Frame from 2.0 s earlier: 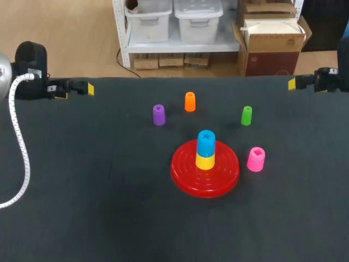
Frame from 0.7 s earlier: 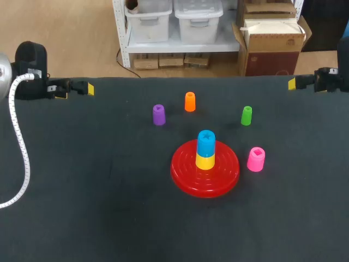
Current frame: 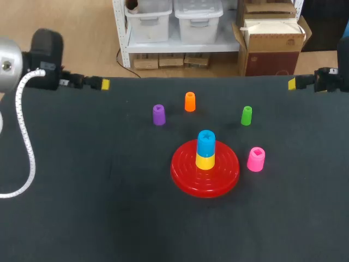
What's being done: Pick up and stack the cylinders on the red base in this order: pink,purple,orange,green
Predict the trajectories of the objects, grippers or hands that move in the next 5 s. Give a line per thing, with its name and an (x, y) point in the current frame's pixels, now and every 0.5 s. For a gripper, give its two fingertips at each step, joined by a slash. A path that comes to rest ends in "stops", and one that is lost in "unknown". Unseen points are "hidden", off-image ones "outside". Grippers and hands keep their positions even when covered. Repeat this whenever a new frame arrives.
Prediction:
robot's left gripper: (79, 75)/(104, 80) (116, 76)/(133, 95) (129, 80)/(130, 110) (126, 88)/(121, 115) (126, 86)/(121, 110) stops
robot's right gripper: (293, 81)/(317, 83) (293, 81)/(317, 83) (293, 81)/(317, 83) (293, 81)/(317, 83) (293, 81)/(317, 83) (278, 93)/(301, 90) (262, 126)/(282, 113) (257, 140)/(277, 122) (259, 137)/(282, 118) (260, 141)/(283, 121) (250, 159)/(270, 136)

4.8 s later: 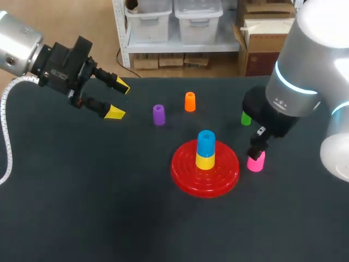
pink cylinder: (256, 159) (256, 159) (256, 159) (256, 159) (254, 155) (247, 134) (237, 122) (224, 124) (210, 126) (208, 130) (207, 133)
robot's right gripper: (255, 153)/(276, 130) (247, 162)/(267, 140) (250, 158)/(266, 143) (252, 161)/(270, 145) (253, 156)/(269, 142) (255, 148)/(263, 139) (233, 106)/(238, 93) (217, 112)/(217, 100) (214, 121)/(213, 110) (210, 124)/(209, 113) (210, 132)/(209, 120)

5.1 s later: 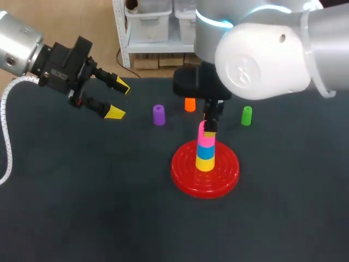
purple cylinder: (159, 115) (159, 115) (159, 115) (159, 115) (159, 115) (159, 115) (159, 115) (158, 113) (155, 104) (168, 81) (198, 83)
robot's right gripper: (210, 131)/(209, 120) (208, 120)/(211, 96) (195, 100)/(198, 74) (173, 99)/(175, 75) (164, 104)/(165, 83) (157, 110)/(157, 88) (158, 110)/(159, 89) (157, 110)/(158, 93) (154, 98)/(155, 91) (165, 65)/(166, 57) (198, 65)/(197, 58)

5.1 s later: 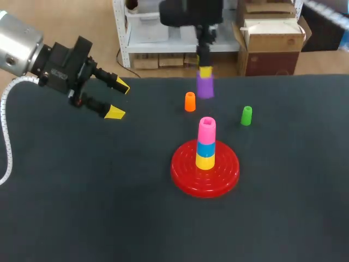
purple cylinder: (205, 85) (222, 125) (219, 116) (216, 112) (213, 113) (208, 116) (211, 116) (208, 118) (204, 110) (204, 110) (206, 113)
robot's right gripper: (206, 70)/(205, 64) (225, 112)/(221, 105) (225, 102)/(220, 92) (224, 107)/(218, 96) (216, 104)/(209, 94) (212, 109)/(206, 99) (216, 109)/(211, 100) (212, 112)/(207, 103) (203, 103)/(197, 78) (193, 78)/(191, 50) (198, 78)/(201, 53)

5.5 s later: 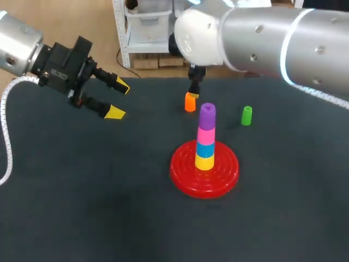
orange cylinder: (190, 102) (190, 102) (190, 102) (190, 102) (187, 87) (193, 88) (199, 88) (205, 89) (210, 90) (212, 92) (211, 96)
robot's right gripper: (195, 90)/(202, 68) (192, 98)/(200, 77) (189, 96)/(197, 75) (189, 94)/(193, 82) (188, 77)/(189, 71) (193, 46)/(194, 39) (203, 55)/(203, 49) (214, 78)/(212, 71) (217, 80)/(214, 71) (215, 83)/(211, 73) (221, 85)/(217, 76)

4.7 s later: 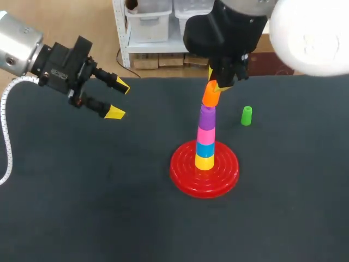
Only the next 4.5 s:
orange cylinder: (212, 93) (210, 98) (208, 101) (209, 105) (207, 99) stops
robot's right gripper: (219, 84)/(215, 75) (219, 87)/(214, 79) (214, 91)/(209, 82) (213, 96)/(207, 89) (210, 91)/(203, 77) (244, 64)/(237, 35) (264, 97)/(265, 70) (260, 110)/(262, 88) (251, 112)/(251, 91) (249, 109)/(249, 98)

